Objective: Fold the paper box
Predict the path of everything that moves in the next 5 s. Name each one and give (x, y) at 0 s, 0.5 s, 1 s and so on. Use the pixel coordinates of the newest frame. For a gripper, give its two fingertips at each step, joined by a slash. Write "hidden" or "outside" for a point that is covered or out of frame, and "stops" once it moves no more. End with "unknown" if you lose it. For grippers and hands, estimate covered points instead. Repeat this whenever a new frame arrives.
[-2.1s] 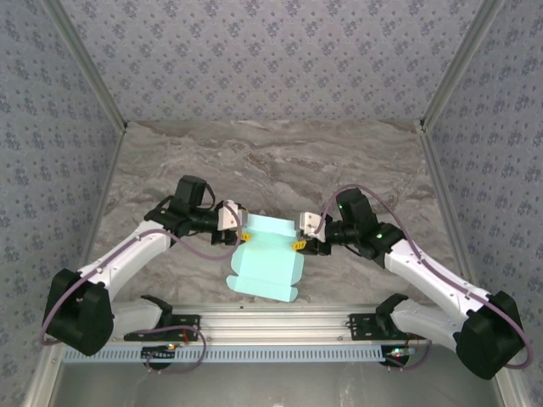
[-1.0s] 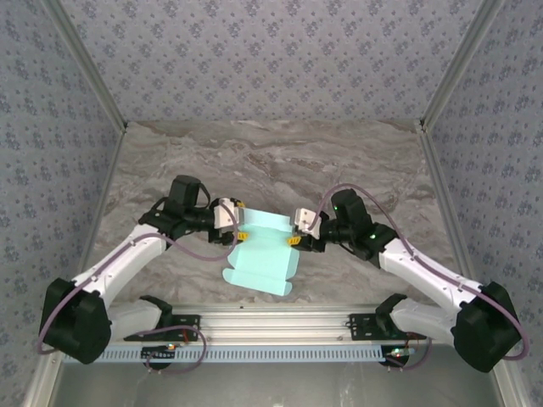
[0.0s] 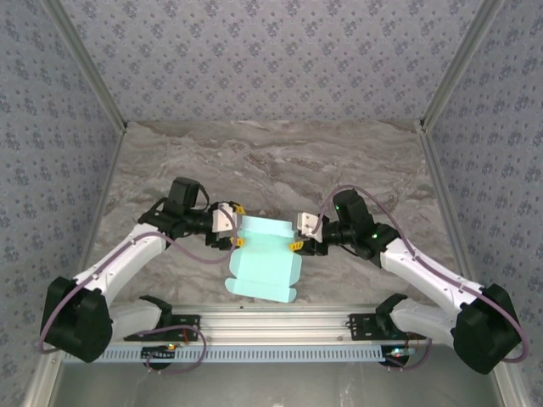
mint green paper box: (265, 257) (265, 258) (260, 255) (263, 241) (270, 227) (270, 195) (265, 191) (278, 202) (284, 207) stops
robot's left gripper: (245, 217)/(245, 240) (246, 225)/(246, 241) (244, 225)/(244, 238) (244, 207)/(246, 237) (221, 180)/(239, 203) (201, 188)/(228, 196) (197, 205)/(221, 193) (206, 194)/(230, 181) (217, 192)/(243, 183) (249, 184)/(273, 183) (259, 187)/(260, 187)
robot's right gripper: (289, 245)/(289, 231) (288, 245)/(289, 232) (284, 244)/(285, 231) (288, 231)/(291, 219) (292, 224)/(298, 215) (288, 205)/(296, 206) (276, 203)/(283, 210) (288, 224)/(298, 236) (314, 210)/(327, 224) (329, 201)/(346, 211) (326, 203)/(342, 212)

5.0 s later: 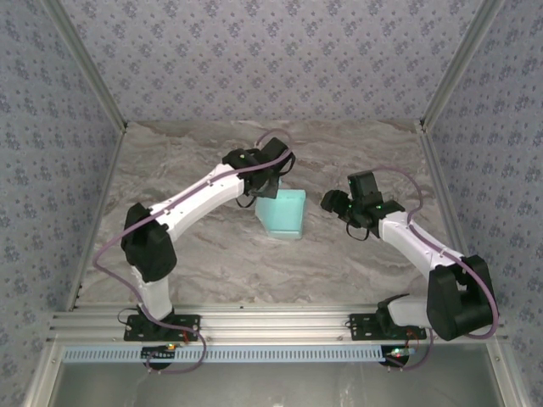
mint green paper box: (283, 210) (273, 209) (278, 205) (278, 204) (278, 205) (274, 209) (271, 208) (271, 207) (272, 209) (274, 208) (277, 207)
robot's left gripper: (259, 187)/(260, 187) (269, 183)/(270, 184) (281, 170)/(286, 189) (218, 180)/(243, 184) (234, 205)/(256, 204) (242, 199)/(251, 199) (240, 196)/(245, 195) (244, 193)/(247, 193) (247, 200)/(250, 199) (247, 201)/(250, 200) (250, 205)/(252, 205)
robot's right gripper: (326, 203)/(342, 212) (336, 200)/(351, 211) (334, 203)/(349, 209) (318, 184)/(332, 182) (301, 191)/(311, 187) (292, 193)/(297, 191) (291, 195)/(293, 194) (293, 195)/(294, 195) (294, 205)/(295, 204) (289, 197)/(295, 196) (293, 206)/(298, 206)

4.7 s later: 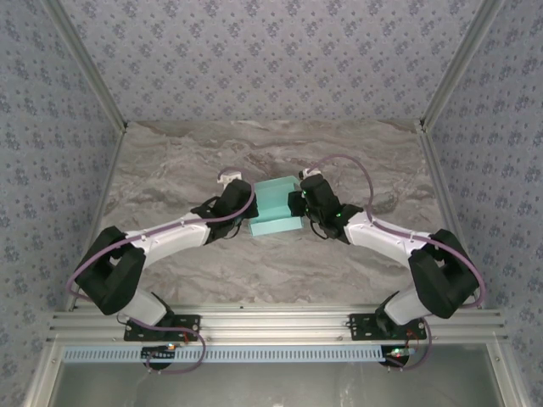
mint green paper box: (275, 206) (278, 207) (281, 206) (283, 204) (284, 207) (284, 212) (284, 212) (283, 215) (283, 216) (281, 213) (280, 210)
robot's left gripper: (248, 201)/(250, 200) (252, 205)/(253, 205) (252, 201)/(253, 201) (255, 196)/(257, 196) (257, 193)/(259, 193) (245, 210)/(270, 213) (218, 189)/(248, 187) (235, 203)/(262, 205) (238, 210)/(266, 211) (245, 207)/(262, 206) (255, 202)/(262, 200)
robot's right gripper: (291, 197)/(295, 197) (296, 207)/(307, 207) (317, 199)/(333, 213) (309, 182)/(317, 210) (298, 190)/(308, 218) (304, 207)/(314, 231) (308, 207)/(318, 231) (311, 212)/(323, 235) (311, 218)/(319, 230) (327, 210)/(336, 222) (314, 201)/(325, 212)

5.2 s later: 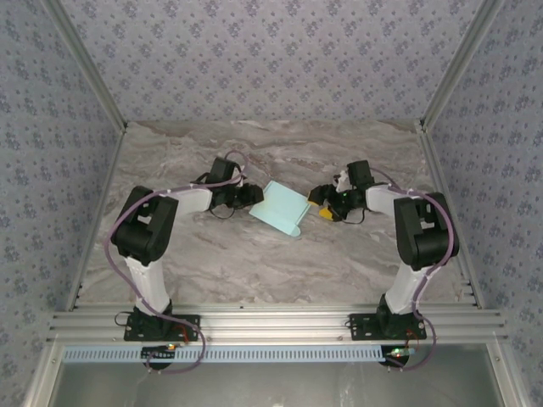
mint green paper box: (281, 209) (280, 206) (279, 204) (280, 201) (285, 206) (290, 215) (291, 217) (290, 216) (284, 214) (278, 214) (275, 218)
robot's left gripper: (256, 201)/(263, 199) (257, 202)/(261, 198) (256, 201)/(260, 197) (244, 205)/(255, 196) (241, 209)/(261, 227) (258, 199)/(268, 227) (271, 211)/(272, 236) (271, 214)/(271, 228) (266, 210)/(267, 222) (258, 211)/(259, 223) (257, 218)/(259, 232)
robot's right gripper: (307, 201)/(319, 212) (303, 197)/(314, 208) (294, 194)/(303, 204) (294, 195)/(299, 203) (302, 203)/(306, 213) (305, 211)/(309, 221) (301, 213)/(305, 224) (299, 211)/(303, 222) (300, 203)/(306, 222) (321, 188)/(331, 205) (319, 193)/(332, 204)

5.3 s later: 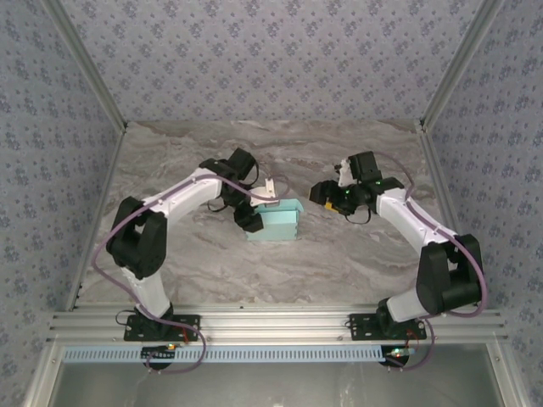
robot's left gripper: (258, 212)/(261, 228) (241, 192)/(252, 213) (220, 209)/(239, 217) (227, 212)/(250, 227) (238, 212)/(254, 237) (249, 206)/(259, 227) (258, 214)/(264, 230) (258, 215)/(263, 229) (258, 213)/(264, 228) (260, 211)/(266, 224) (259, 210)/(263, 223)
robot's right gripper: (310, 198)/(325, 205) (306, 197)/(321, 200) (292, 201)/(305, 199) (294, 206)/(301, 204) (296, 206)/(298, 205) (297, 205)/(299, 204) (294, 206)/(296, 206) (292, 206)/(294, 206) (292, 207)/(294, 206) (294, 211)/(298, 210) (298, 205)/(312, 195)

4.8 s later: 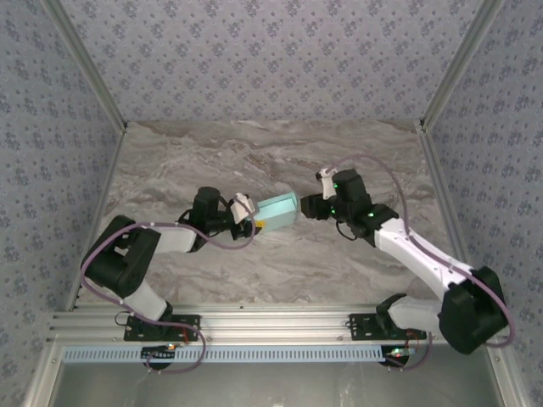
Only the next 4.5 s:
mint green paper box: (273, 214) (275, 221) (277, 225) (276, 222) (274, 217) (272, 213) stops
robot's left gripper: (259, 210)/(264, 223) (262, 216)/(264, 229) (264, 220)/(265, 233) (264, 219)/(265, 232) (263, 213)/(265, 229) (245, 194)/(257, 220) (207, 185)/(234, 182) (236, 193)/(258, 195) (247, 197)/(261, 198) (248, 197)/(259, 199)
robot's right gripper: (302, 202)/(315, 199) (297, 224)/(302, 200) (297, 233)/(293, 208) (296, 231)/(294, 215) (296, 225)/(294, 212) (296, 219)/(295, 206) stops

